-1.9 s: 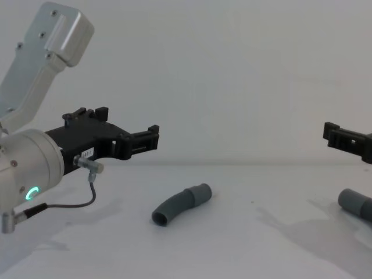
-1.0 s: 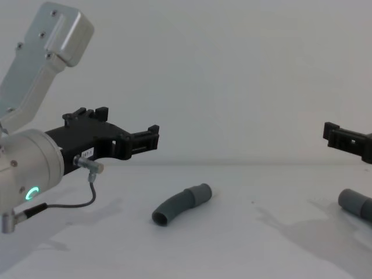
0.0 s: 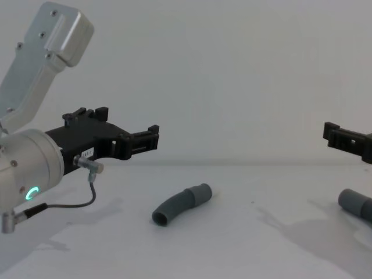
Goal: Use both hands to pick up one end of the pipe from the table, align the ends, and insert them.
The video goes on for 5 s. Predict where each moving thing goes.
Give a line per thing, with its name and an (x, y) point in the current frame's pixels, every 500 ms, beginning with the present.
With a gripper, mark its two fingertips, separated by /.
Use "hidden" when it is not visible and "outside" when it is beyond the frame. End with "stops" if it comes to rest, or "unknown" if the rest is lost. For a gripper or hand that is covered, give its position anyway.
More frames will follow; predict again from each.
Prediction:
robot's left gripper: (108, 111)/(156, 131) (108, 111)/(156, 131) (108, 111)/(156, 131) (108, 111)/(156, 131) (108, 111)/(156, 131) (108, 111)/(156, 131) (108, 111)/(156, 131) (108, 111)/(156, 131) (110, 113)/(158, 132) (128, 134)/(173, 154) (153, 160)/(192, 181)
robot's right gripper: (327, 125)/outside (328, 126)/outside (339, 157)/outside (351, 195)/outside (356, 207)/outside (354, 215)/outside (350, 215)/outside (356, 213)/outside (364, 211)/outside stops

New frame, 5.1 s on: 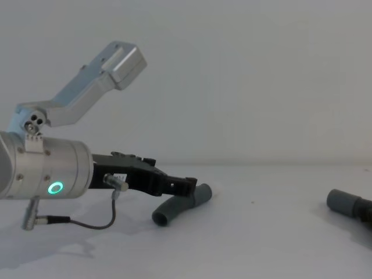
gray hose with socket: (352, 206) (352, 206) (352, 206) (352, 206) (352, 206) (352, 206) (352, 206) (351, 202) (347, 173) (345, 143) (346, 131)
robot's left gripper: (155, 164)/(194, 184) (166, 169)/(203, 190) (176, 174)/(211, 196) (178, 182)/(213, 202) (180, 185)/(215, 205) (187, 189)/(210, 202) (192, 192)/(204, 199) stops
robot's right gripper: (364, 211)/outside (364, 211)/outside (364, 211)/outside (364, 211)/outside (364, 211)/outside (364, 211)/outside (364, 211)/outside (364, 211)/outside (352, 185)/(361, 182) (355, 145)/(363, 141) (362, 136)/(368, 131)

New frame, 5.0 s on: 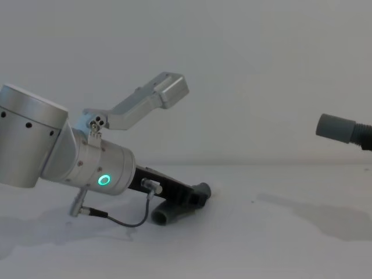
gray hose with white connector: (184, 201) (184, 201) (185, 201) (191, 188) (199, 167) (201, 160) (202, 155) (202, 151) (203, 150) (209, 152) (215, 155)
gray hose with socket: (346, 130) (351, 138) (355, 142) (357, 143) (358, 143) (358, 144) (357, 145) (357, 146) (354, 144) (352, 147) (349, 151)
robot's left gripper: (192, 192)/(204, 199) (192, 192)/(204, 199) (194, 192)/(206, 199) (203, 179)/(214, 189) (216, 157)/(224, 169) (224, 144)/(228, 158) (224, 141)/(227, 156) (224, 141)/(227, 156) (224, 141)/(227, 156) (230, 144)/(232, 159) (237, 147)/(239, 162)
robot's right gripper: (364, 136)/(369, 131) outside outside outside outside outside outside outside outside outside outside

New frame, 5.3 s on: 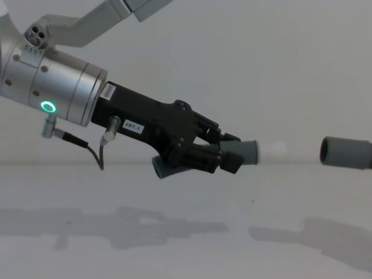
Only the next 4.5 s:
gray hose with white connector: (218, 156) (224, 155) (229, 155) (231, 156) (235, 159) (239, 161) (244, 164) (247, 167) (250, 168) (251, 169)
gray hose with socket: (348, 153) (347, 155) (346, 158) (346, 158) (344, 161) (343, 164) (343, 162) (343, 159) (343, 156) (343, 154)
robot's left gripper: (240, 147)/(242, 162) (245, 147)/(247, 162) (251, 146)/(253, 161) (251, 147)/(253, 162) (255, 150)/(257, 165) (261, 152)/(262, 167) (265, 155)/(267, 170) (271, 161)/(272, 177) (272, 161)/(273, 177) (273, 160)/(274, 175)
robot's right gripper: outside outside outside outside outside (370, 169)/(368, 162) (369, 167)/(367, 160) (371, 159)/(368, 152) outside/(371, 147) outside/(371, 147)

